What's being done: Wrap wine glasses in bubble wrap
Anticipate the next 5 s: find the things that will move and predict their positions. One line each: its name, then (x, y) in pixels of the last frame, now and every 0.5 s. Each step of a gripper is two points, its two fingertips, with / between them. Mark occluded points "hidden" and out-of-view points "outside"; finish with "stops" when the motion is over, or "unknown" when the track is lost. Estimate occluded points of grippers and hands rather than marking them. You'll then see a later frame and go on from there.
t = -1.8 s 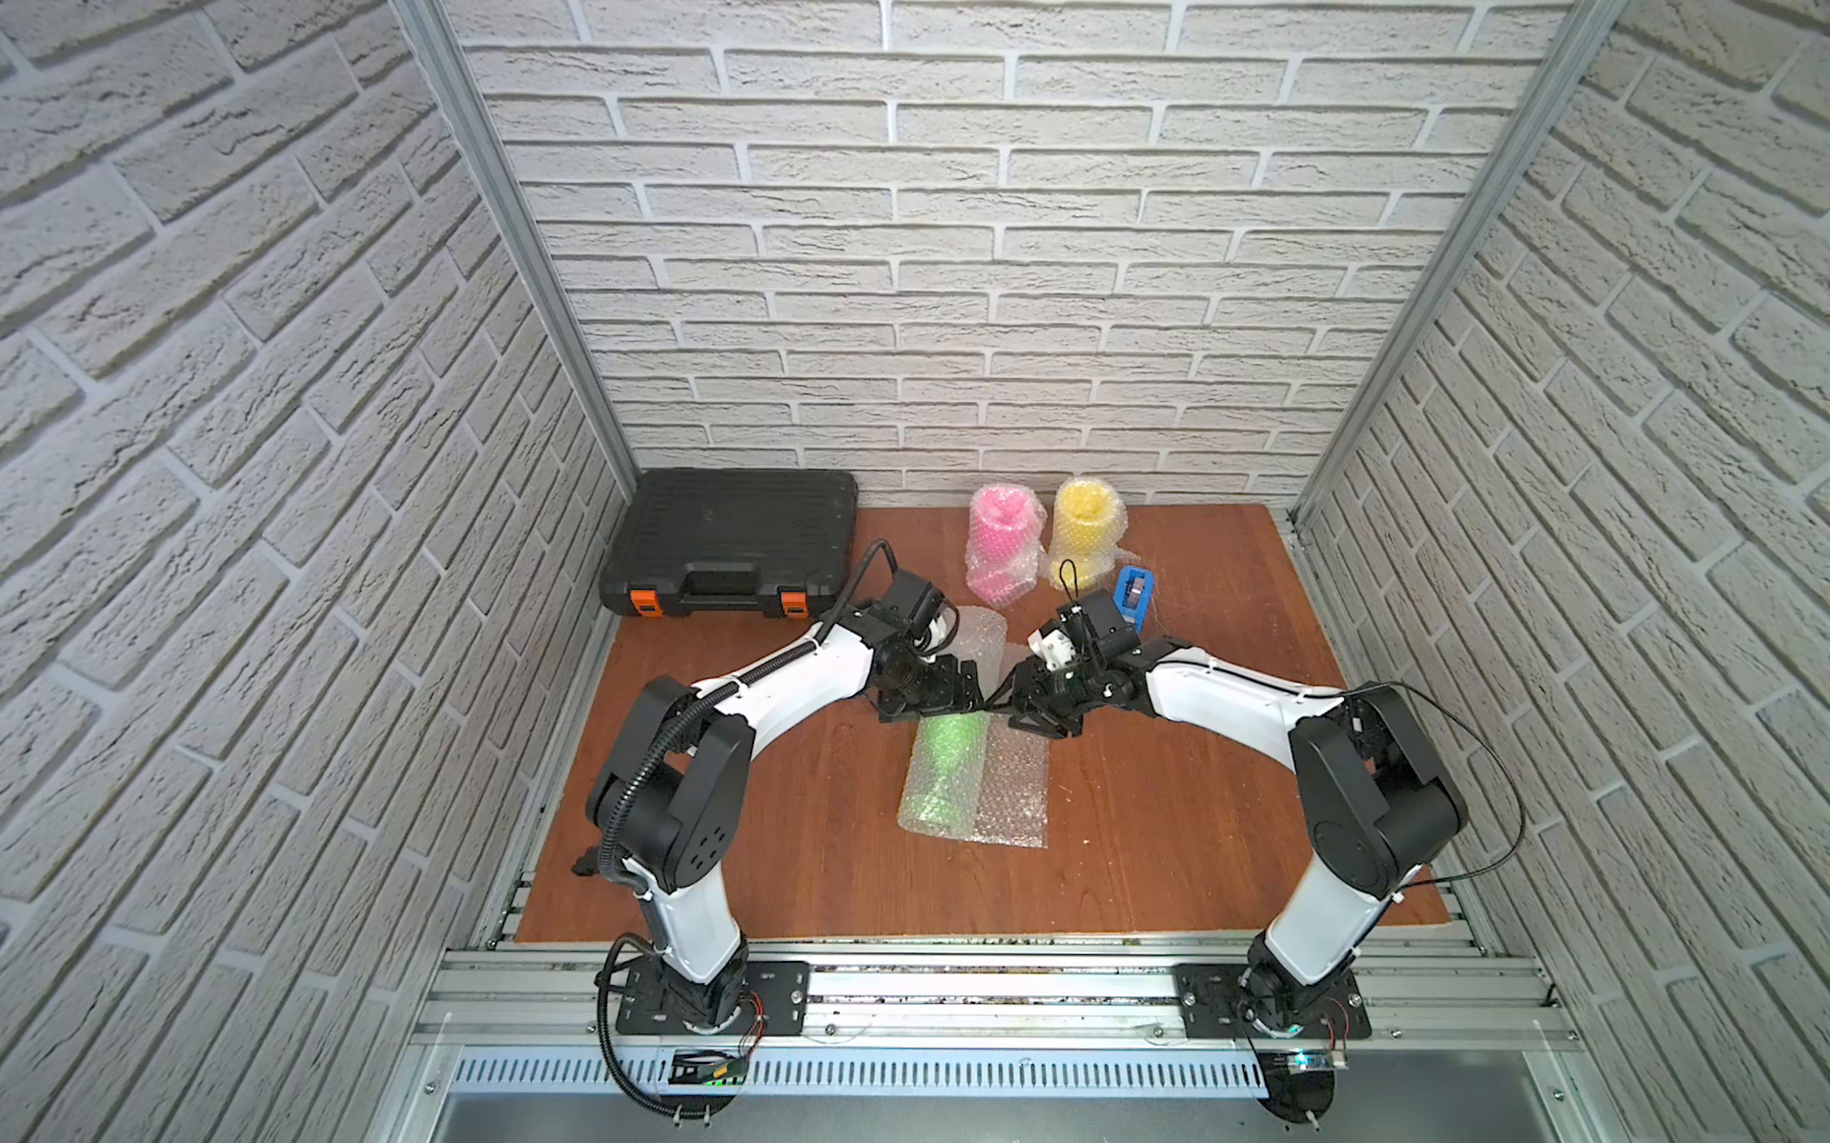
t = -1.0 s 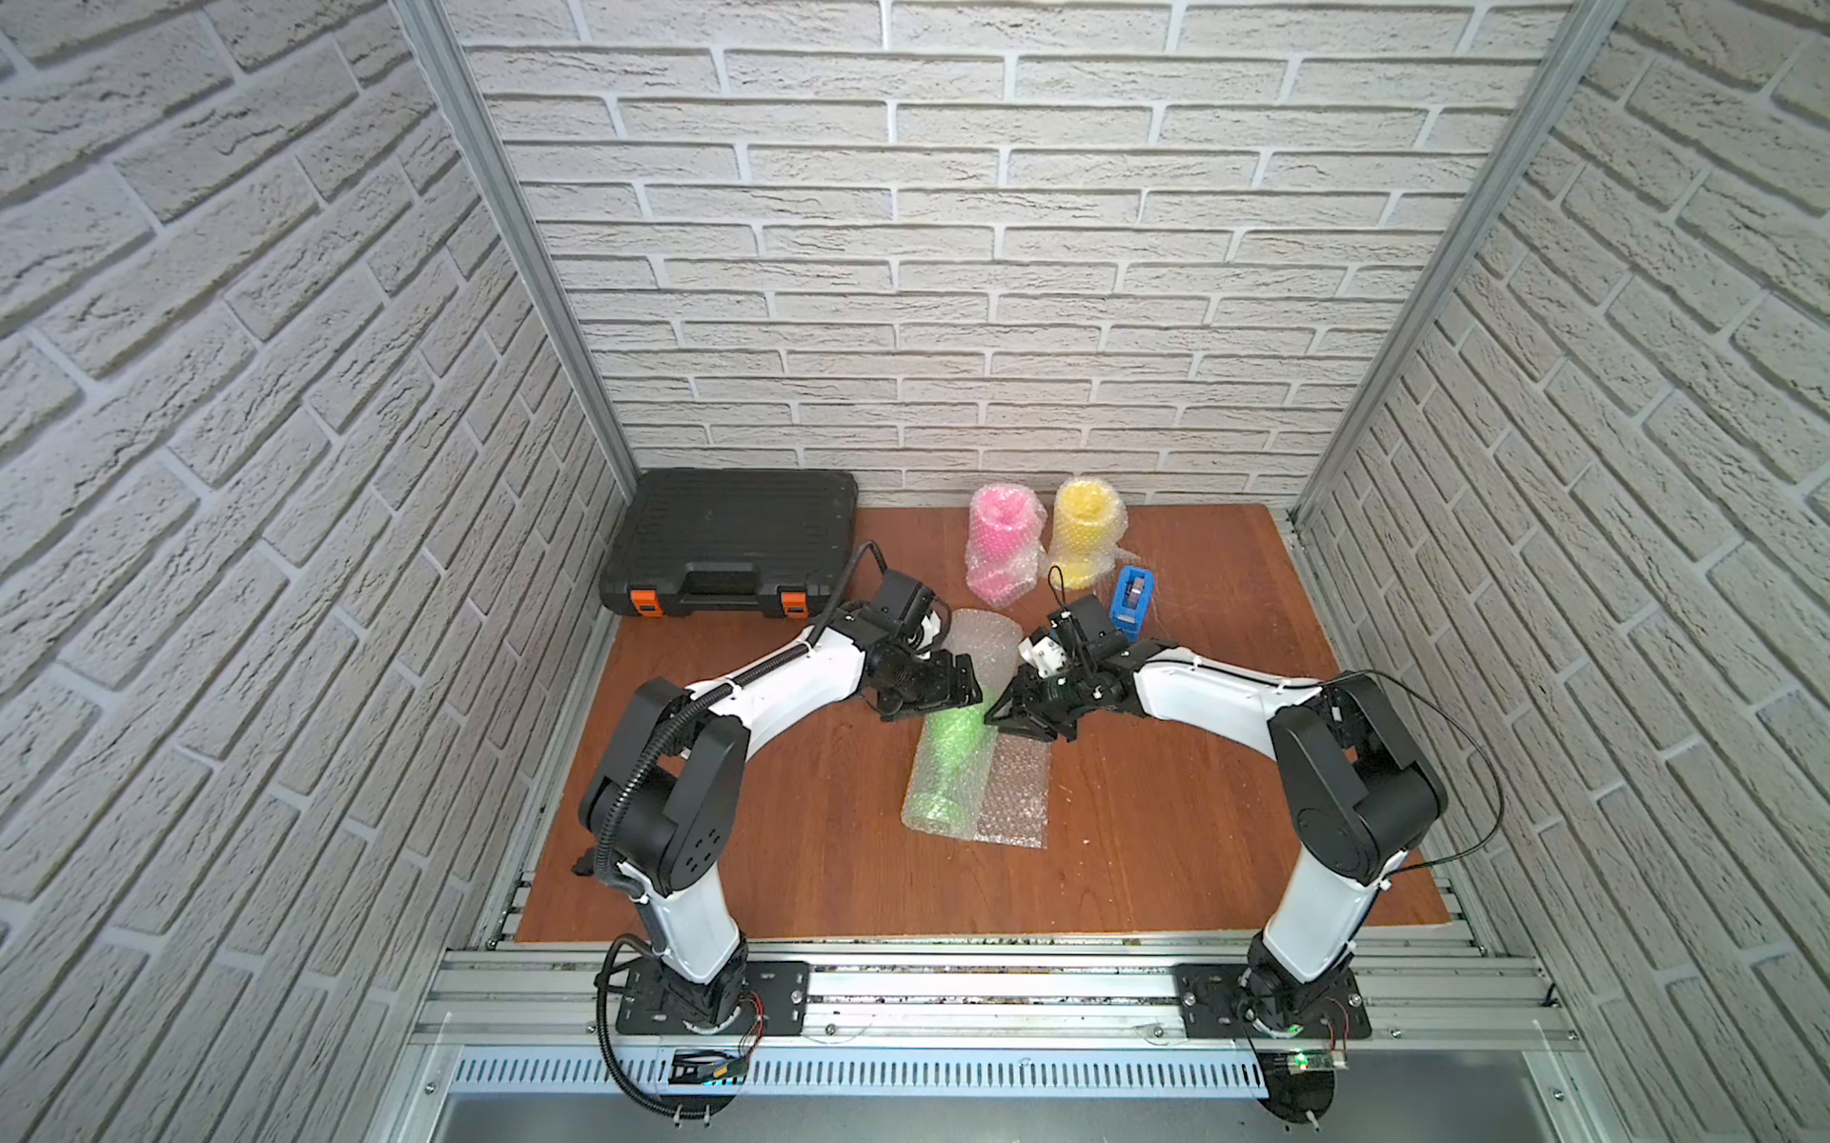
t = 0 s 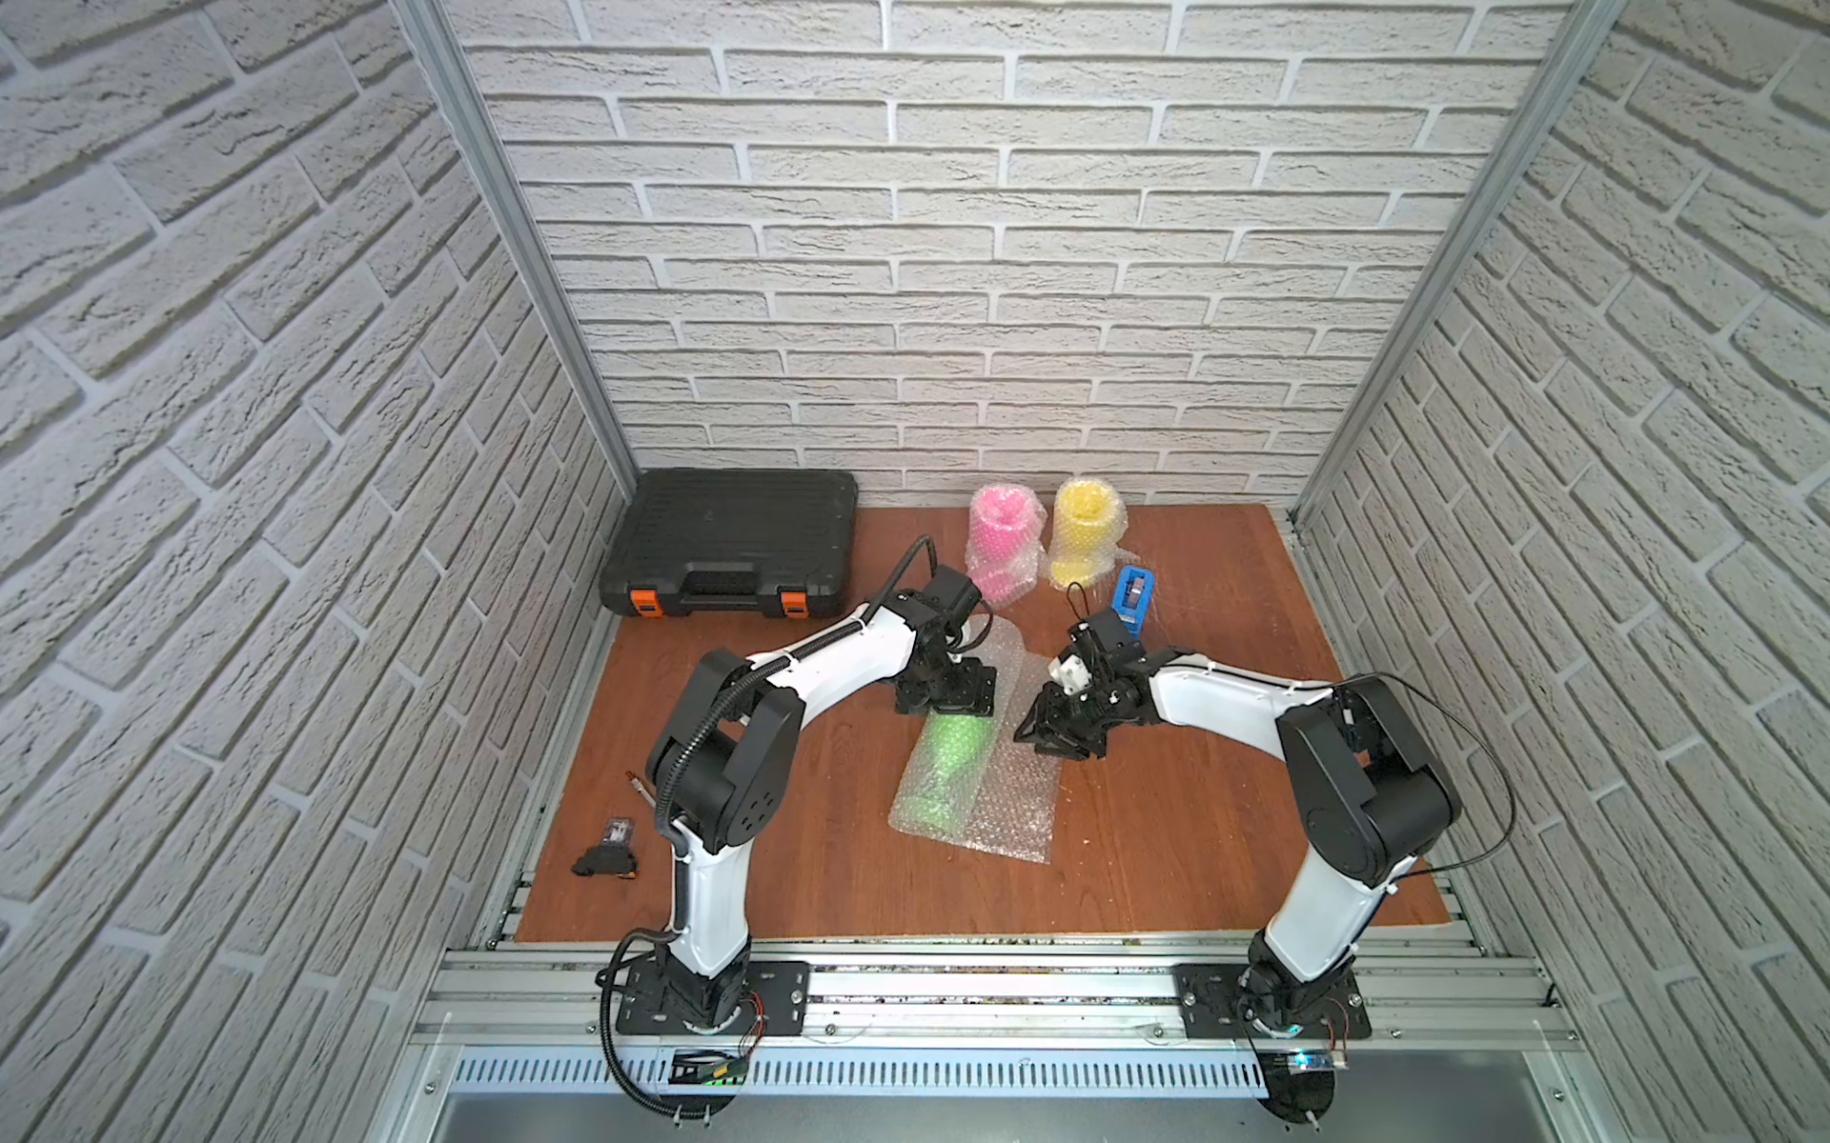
green wine glass: (949, 757) (945, 755) (943, 754) (942, 754) (941, 754) hidden hidden hidden (941, 769) (950, 801) (954, 807)
clear bubble wrap sheet: (981, 746) (981, 741) (971, 736) (959, 730) (949, 725) (946, 723) (944, 720) (935, 740) (926, 760) (928, 796) (930, 804)
robot's left gripper: (934, 710)/(989, 712) (926, 707)/(979, 707) (921, 706)/(973, 701) (921, 706)/(970, 699) (920, 706)/(969, 697) (916, 706)/(964, 693) (914, 709)/(962, 691) (875, 700)/(934, 676) (810, 658)/(869, 651) (910, 732)/(931, 791) (920, 771)/(922, 826)
robot's right gripper: (1016, 738)/(1035, 748) (1033, 778)/(1061, 793) (1025, 792)/(1033, 797) (972, 765)/(973, 765) (927, 769)/(957, 774) (922, 767)/(949, 766) (926, 786)/(951, 782) (957, 777)/(959, 777) (1003, 796)/(1003, 794) (1018, 801)/(1018, 799) (1019, 800)/(1019, 798)

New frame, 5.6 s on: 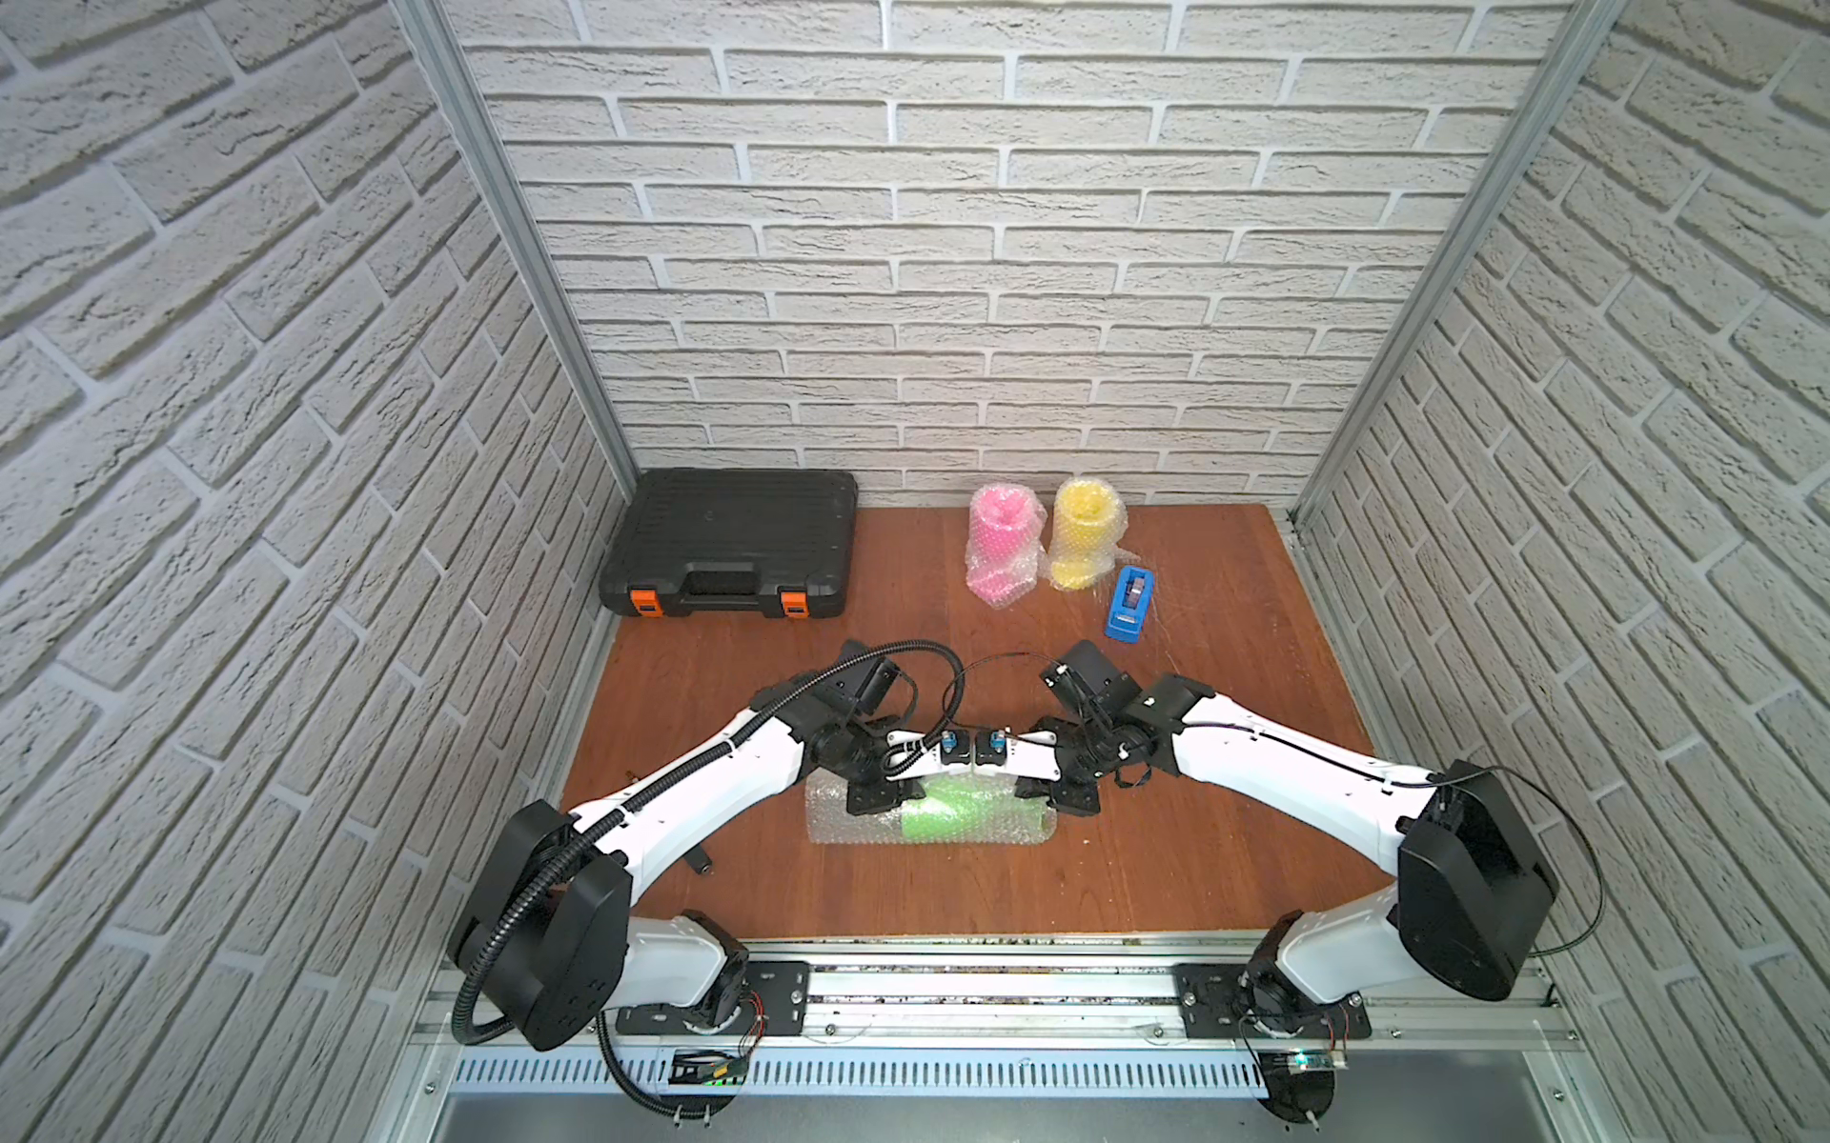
robot's right gripper: (1020, 794)/(1019, 792) (1024, 778)/(1025, 748) (1104, 642)/(1119, 642) (1134, 613)/(1144, 623) (1124, 603)/(1130, 611) (1126, 607)/(1126, 607) (1122, 625)/(1122, 625) (1106, 690)/(1106, 690) (1107, 725)/(1116, 735) (1126, 639)/(1137, 649) (1113, 632)/(1127, 643)

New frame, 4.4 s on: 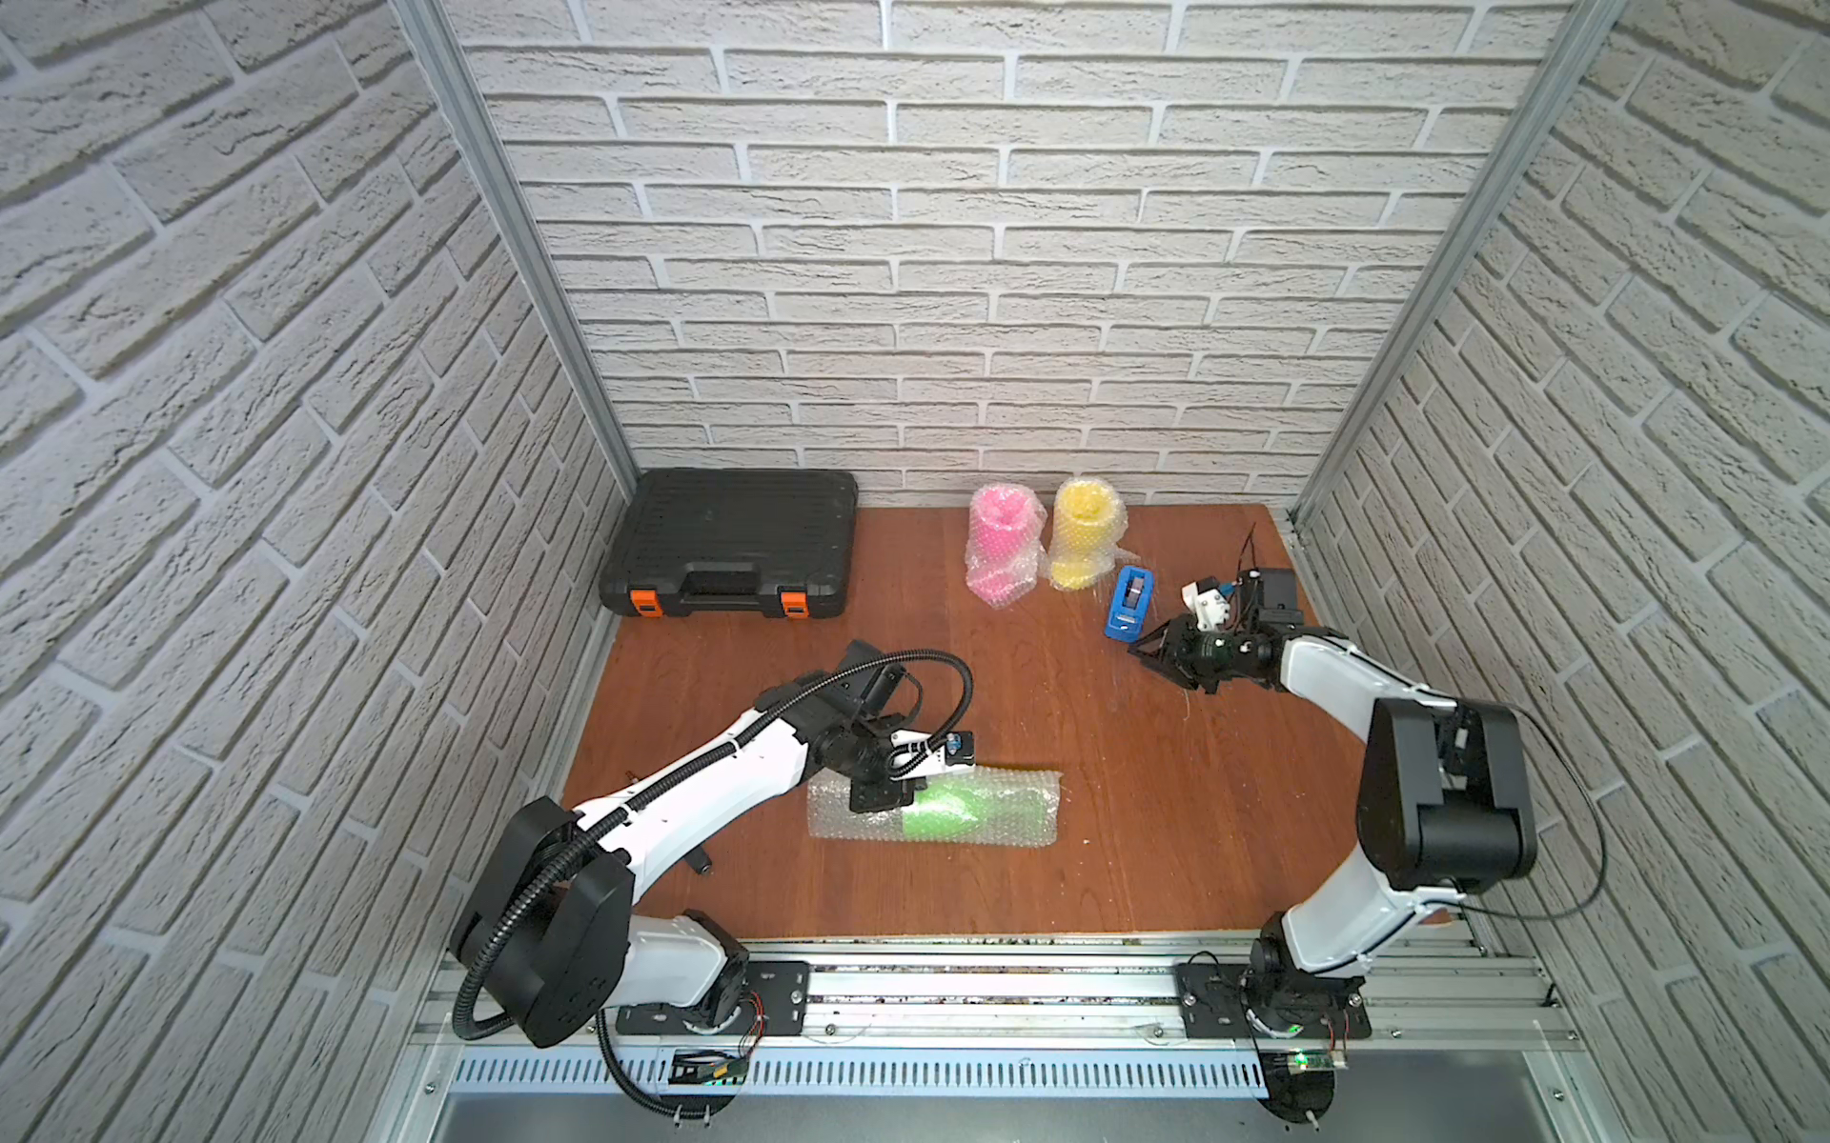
robot's right gripper: (1129, 649)/(1140, 660) (1115, 630)/(1129, 641) (1107, 629)/(1119, 638) (1115, 628)/(1118, 631) (1121, 637)/(1122, 637) (1124, 640)/(1124, 640) (1141, 658)/(1141, 658) (1129, 636)/(1129, 636) (1101, 662)/(1101, 662) (1027, 789)/(1027, 789) (986, 824)/(986, 823)

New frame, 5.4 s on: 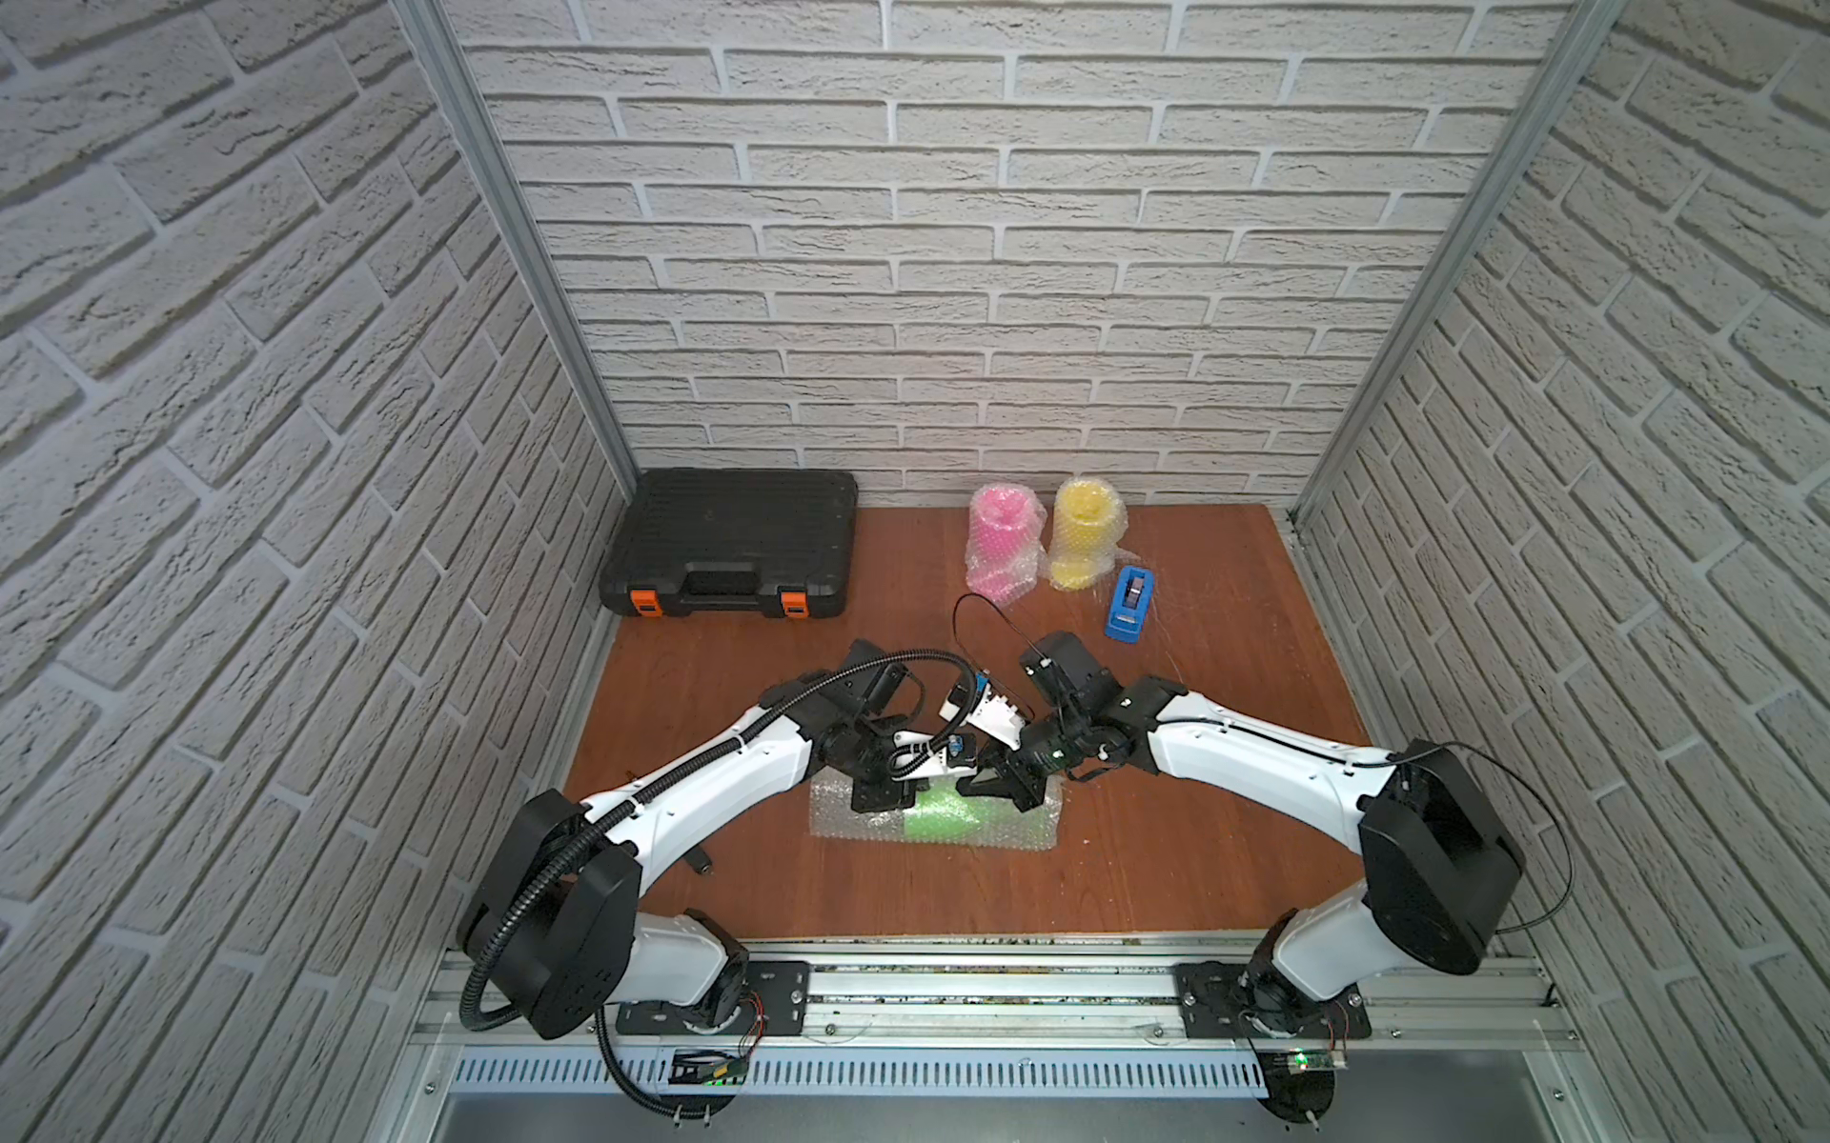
robot's right gripper: (959, 791)/(959, 791) (967, 782)/(972, 771) (1002, 742)/(1003, 742) (1015, 700)/(1015, 699) (983, 783)/(983, 783) (976, 823)/(976, 823) (970, 840)/(967, 814) (979, 849)/(979, 818) (981, 853)/(992, 817) (988, 857)/(1004, 817) (979, 808)/(993, 784)

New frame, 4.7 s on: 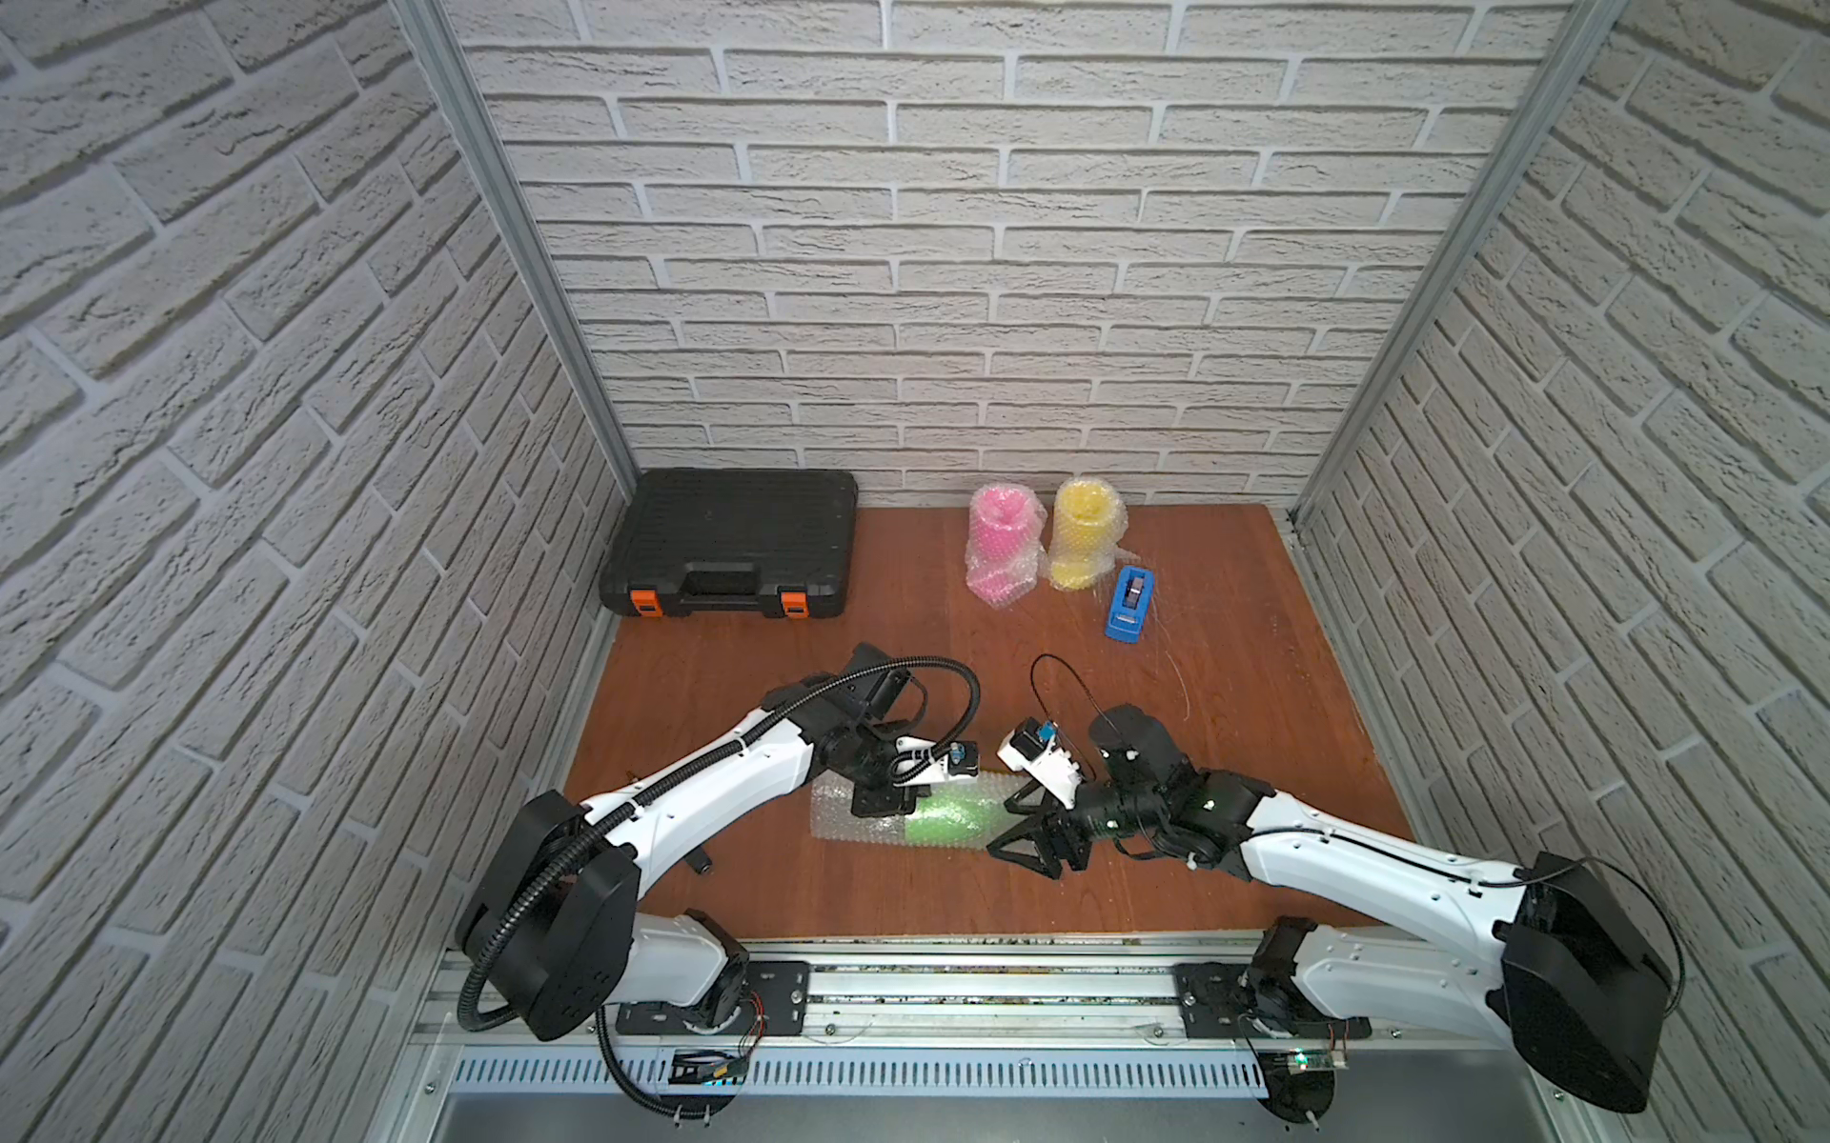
robot's right gripper: (989, 852)/(1005, 813) (981, 792)/(1002, 773) (989, 787)/(1036, 778) (999, 759)/(1049, 747) (971, 763)/(1009, 768) (981, 761)/(1017, 770) (1000, 776)/(1055, 778) (1007, 802)/(1068, 800) (991, 756)/(1050, 762) (1002, 757)/(1044, 788) (993, 810)/(1024, 865)

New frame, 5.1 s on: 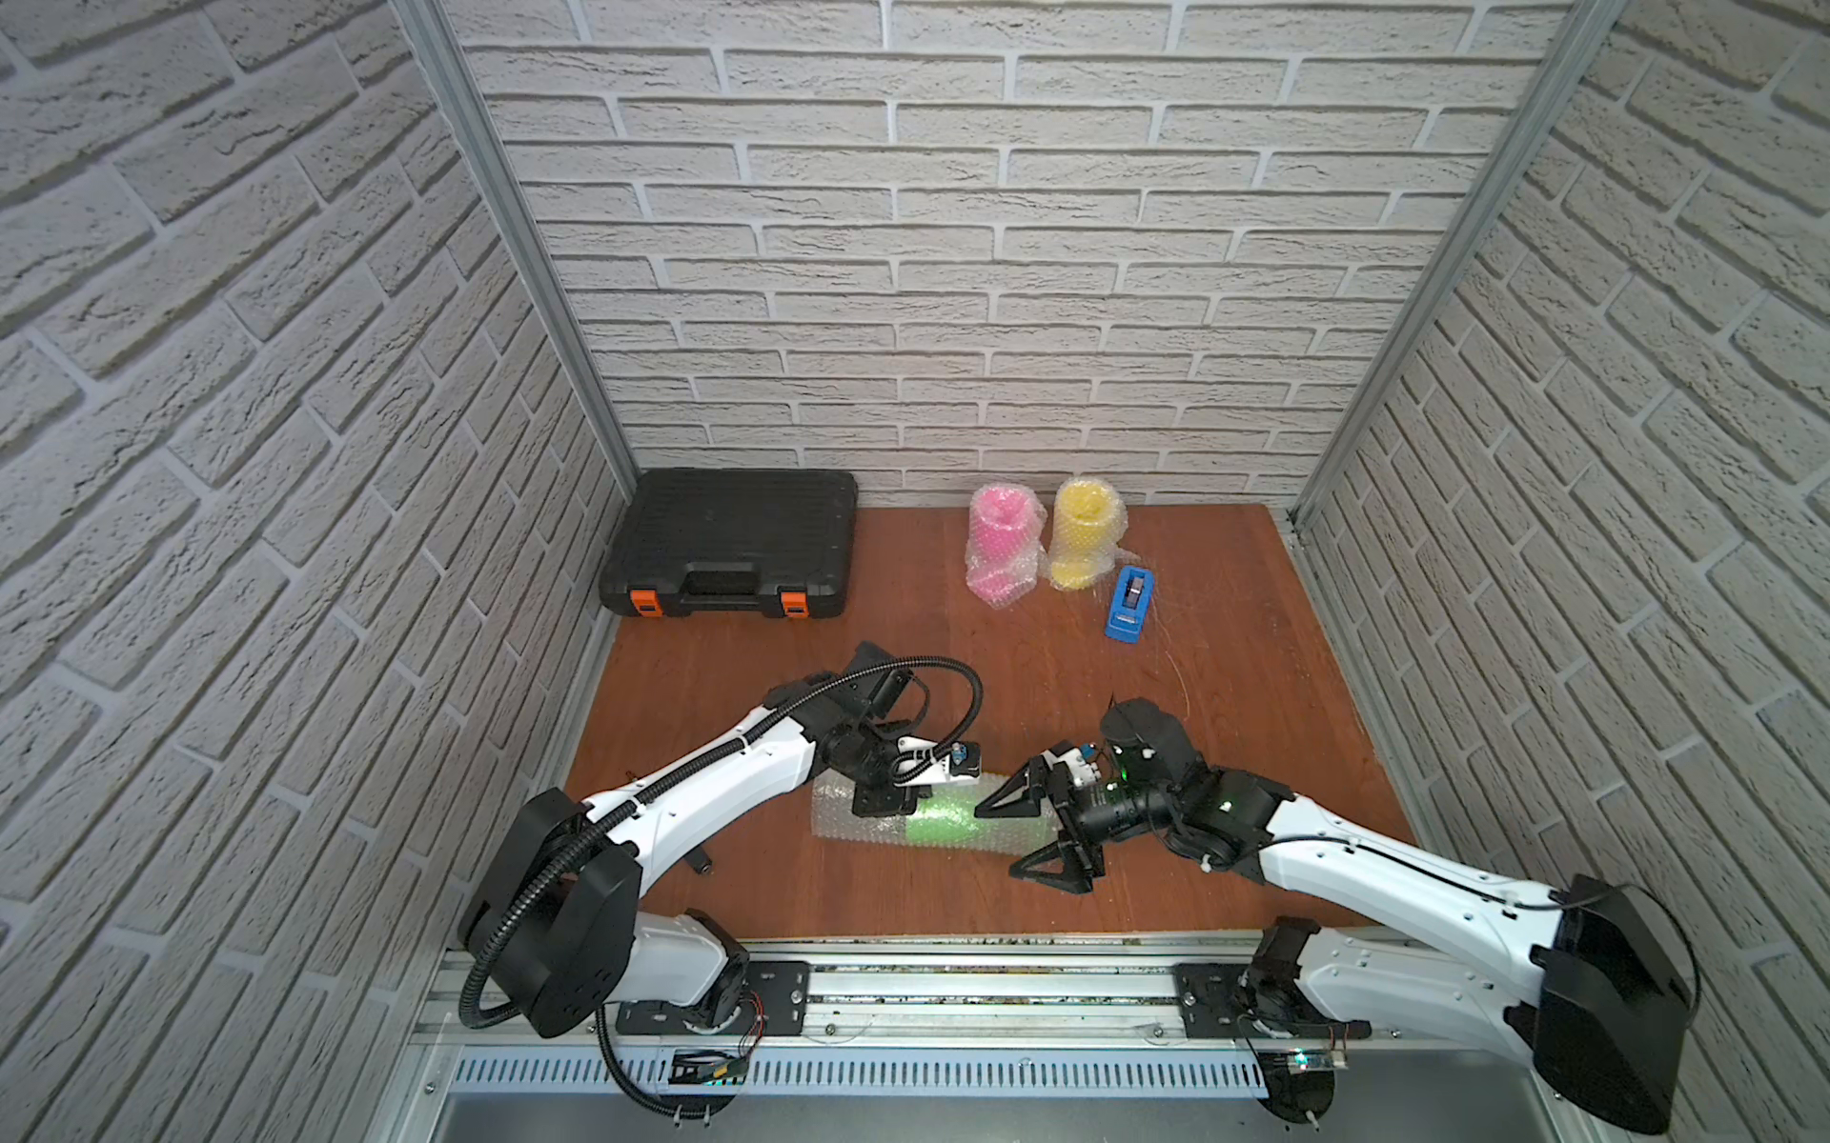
robot's right gripper: (977, 817)/(1009, 873) (937, 819)/(970, 867) (959, 794)/(994, 837) (964, 789)/(1001, 828) (974, 784)/(1012, 817) (971, 779)/(1011, 808) (975, 777)/(1015, 800) (981, 746)/(1003, 761) (998, 741)/(1011, 752) (1009, 798)/(1011, 800) (999, 841)/(999, 842)

